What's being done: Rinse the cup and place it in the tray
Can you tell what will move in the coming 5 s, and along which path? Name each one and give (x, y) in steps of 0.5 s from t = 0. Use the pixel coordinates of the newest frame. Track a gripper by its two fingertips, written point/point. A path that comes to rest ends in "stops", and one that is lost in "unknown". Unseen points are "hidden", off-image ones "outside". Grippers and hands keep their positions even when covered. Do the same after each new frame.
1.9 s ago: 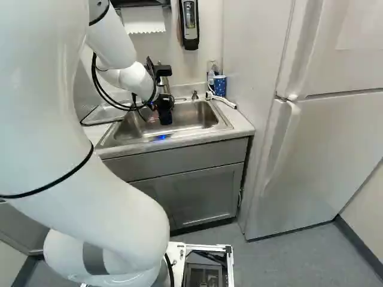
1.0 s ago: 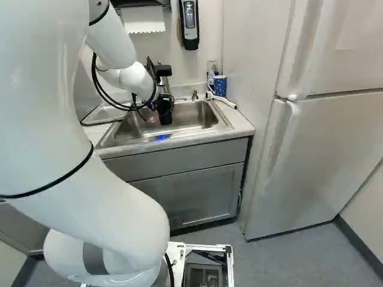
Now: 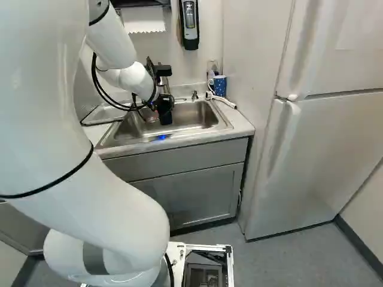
dark plastic cup: (165, 109) (165, 109) (165, 109) (165, 109) (165, 109) (159, 109) (153, 109) (148, 109) (142, 103) (139, 95) (137, 91)
black robot gripper: (174, 104)/(157, 103) (174, 104)/(157, 103) (174, 104)/(157, 103) (174, 104)/(157, 103) (174, 104)/(157, 103) (168, 104)/(152, 103) (162, 104)/(146, 103) (157, 103)/(141, 103) (151, 97)/(134, 97) (148, 89)/(130, 91) (146, 86)/(128, 86)

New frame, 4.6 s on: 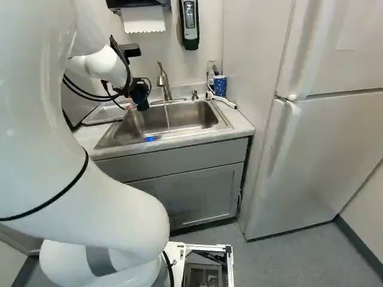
dark plastic cup: (139, 94) (136, 91) (134, 88) (132, 85) (132, 85) (132, 84) (132, 84) (132, 83) (132, 82) stops
black robot gripper: (147, 88)/(130, 89) (145, 85)/(128, 86) (143, 83)/(125, 82) (141, 80)/(123, 79) (142, 84)/(125, 77) (141, 87)/(127, 76) (139, 90)/(130, 74) (136, 92)/(133, 74) (133, 93)/(136, 74) (129, 93)/(138, 75) (126, 92)/(139, 77)

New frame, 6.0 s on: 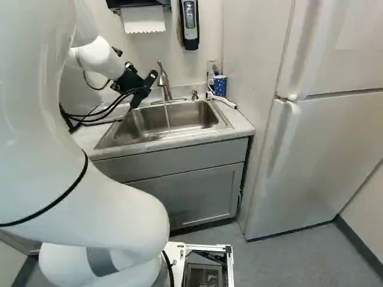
black robot gripper: (121, 88)/(139, 81) (123, 91)/(140, 79) (127, 93)/(139, 76) (131, 93)/(137, 74) (134, 93)/(135, 74) (137, 91)/(132, 74) (140, 89)/(129, 75) (142, 86)/(126, 76) (141, 82)/(124, 78) (141, 80)/(123, 79) (135, 77)/(116, 76)

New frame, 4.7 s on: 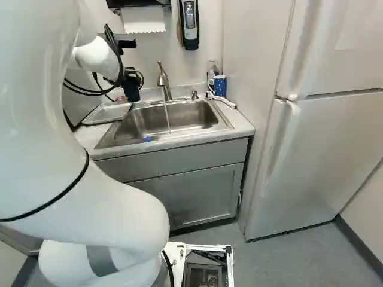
dark plastic cup: (130, 84) (121, 81) (115, 84) (111, 89) (111, 96) (112, 100) stops
black robot gripper: (140, 80)/(122, 78) (131, 77)/(113, 75) (124, 80)/(106, 79) (120, 86)/(103, 84) (121, 92)/(103, 91) (126, 95)/(102, 93) (128, 93)/(100, 90) (127, 89)/(99, 86) (126, 83)/(98, 80) (129, 75)/(101, 72) (135, 66)/(108, 63)

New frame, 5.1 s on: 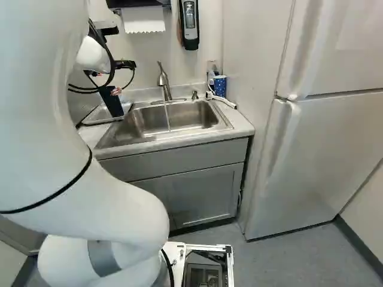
black robot gripper: (135, 65)/(109, 62) (142, 59)/(117, 56) (149, 55)/(125, 53) (156, 53)/(132, 51) (160, 53)/(137, 50) (162, 53)/(139, 50) (162, 53)/(140, 51) (163, 54)/(141, 52) stops

